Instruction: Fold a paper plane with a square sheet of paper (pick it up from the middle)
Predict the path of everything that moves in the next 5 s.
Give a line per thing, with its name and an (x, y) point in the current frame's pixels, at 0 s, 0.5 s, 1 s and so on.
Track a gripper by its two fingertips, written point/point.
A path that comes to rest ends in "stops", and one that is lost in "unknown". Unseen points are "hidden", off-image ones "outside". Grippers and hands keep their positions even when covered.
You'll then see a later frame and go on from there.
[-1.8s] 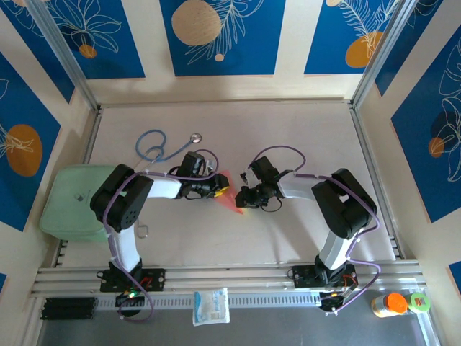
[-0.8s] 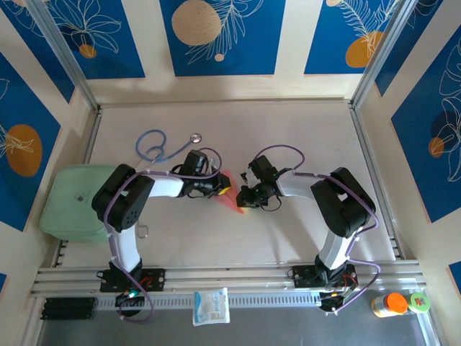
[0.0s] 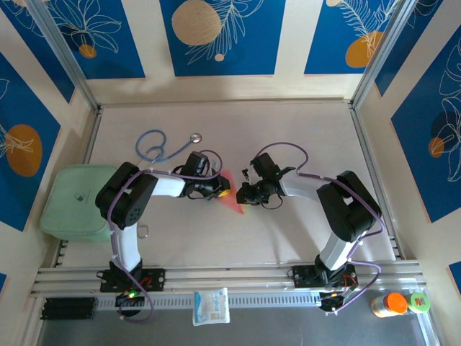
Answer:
robot's right gripper: (239, 202)/(241, 202) (232, 197)/(234, 197) (234, 200)/(235, 200) (237, 200)/(237, 200) (238, 201)/(239, 201) (241, 206)/(241, 206) (242, 209)/(243, 209) (243, 210)/(244, 211) (245, 213)/(246, 214) (238, 199)/(239, 199) (239, 203)/(240, 203)

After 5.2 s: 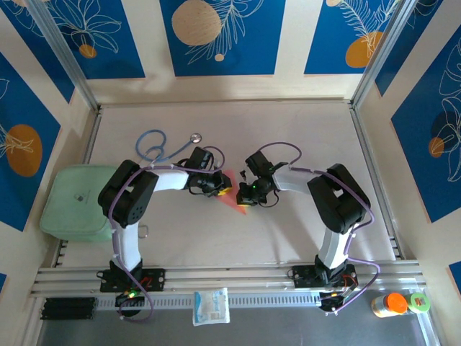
robot's left gripper: (228, 190)/(231, 188) (228, 190)/(231, 188) (228, 190)/(231, 188) (229, 188)/(232, 186) (233, 190)/(234, 189) (233, 195)/(234, 194) (223, 182)/(224, 182) (208, 168)/(210, 167) (196, 154)/(202, 150) (188, 182)/(199, 171) (190, 182)/(202, 170)
robot's right gripper: (240, 204)/(241, 204) (247, 215)/(248, 215) (239, 198)/(239, 198) (239, 202)/(240, 202) (239, 202)/(240, 202) (240, 202)/(240, 202) (240, 203)/(241, 203) (239, 202)/(240, 202) (236, 188)/(241, 189) (235, 182)/(241, 183) (231, 184)/(233, 185)

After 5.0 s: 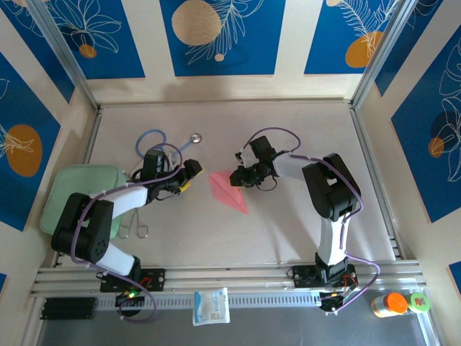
pink folded paper: (227, 190) (225, 181) (225, 168) (225, 164) (226, 162) (227, 162) (217, 159) (204, 161) (202, 167) (208, 170) (218, 175)
robot's left gripper: (191, 182)/(202, 170) (204, 181)/(215, 171) (225, 171)/(231, 167) (231, 168)/(233, 165) (232, 168)/(233, 166) (232, 167)/(232, 167) (220, 168)/(221, 168) (206, 170)/(206, 170) (207, 178)/(208, 180) (211, 180)/(215, 182) (226, 185)/(235, 188)
robot's right gripper: (231, 184)/(233, 185) (230, 170)/(230, 170) (229, 161)/(230, 161) (230, 156)/(230, 157) (231, 156)/(231, 157) (240, 148)/(243, 153) (261, 147)/(268, 153) (266, 152)/(275, 157) (267, 153)/(275, 159) (266, 155)/(275, 160) (271, 158)/(279, 164)

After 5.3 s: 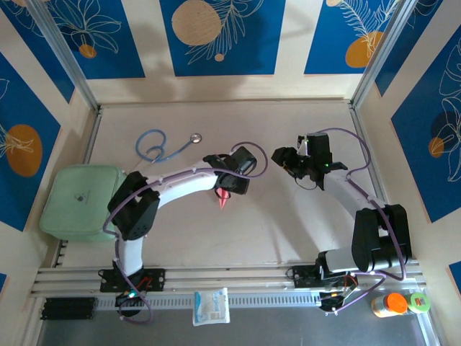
pink folded paper: (224, 177) (225, 177) (225, 177) (227, 178) (226, 175) (225, 177) (231, 181) (235, 179) (237, 182) stops
robot's left gripper: (231, 183)/(242, 187) (201, 179)/(218, 179) (179, 188)/(200, 180) (179, 187)/(200, 178) (182, 190)/(199, 178) (195, 189)/(205, 181) (217, 191)/(221, 189) (226, 190)/(228, 188) (228, 193)/(229, 193) stops
robot's right gripper: (273, 158)/(281, 164) (245, 166)/(255, 169) (231, 175)/(241, 177) (233, 176)/(236, 177) (231, 171)/(233, 172) (228, 176)/(229, 176) (235, 180)/(237, 182) (235, 180)/(239, 182) (247, 183)/(251, 187) (251, 187)/(257, 193) (245, 184)/(250, 189)

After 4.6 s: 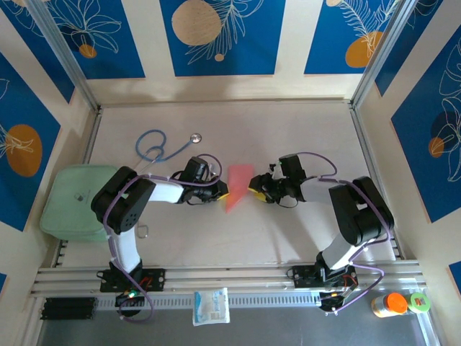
pink folded paper: (238, 184) (238, 184) (237, 182) (240, 183) (244, 183) (246, 184) stops
robot's left gripper: (228, 194)/(229, 193) (228, 193)/(229, 193) (224, 191)/(229, 189) (226, 189)/(237, 194) (235, 190)/(243, 203) (239, 192)/(244, 199) (240, 195)/(243, 200) stops
robot's right gripper: (249, 188)/(256, 194) (244, 184)/(248, 189) (245, 187)/(245, 187) (251, 181)/(251, 181) (253, 184)/(253, 184) (253, 187)/(254, 187) (252, 185)/(257, 191) (256, 190)/(258, 193) (258, 192)/(258, 192) (256, 188)/(256, 189) (255, 187)/(256, 188)

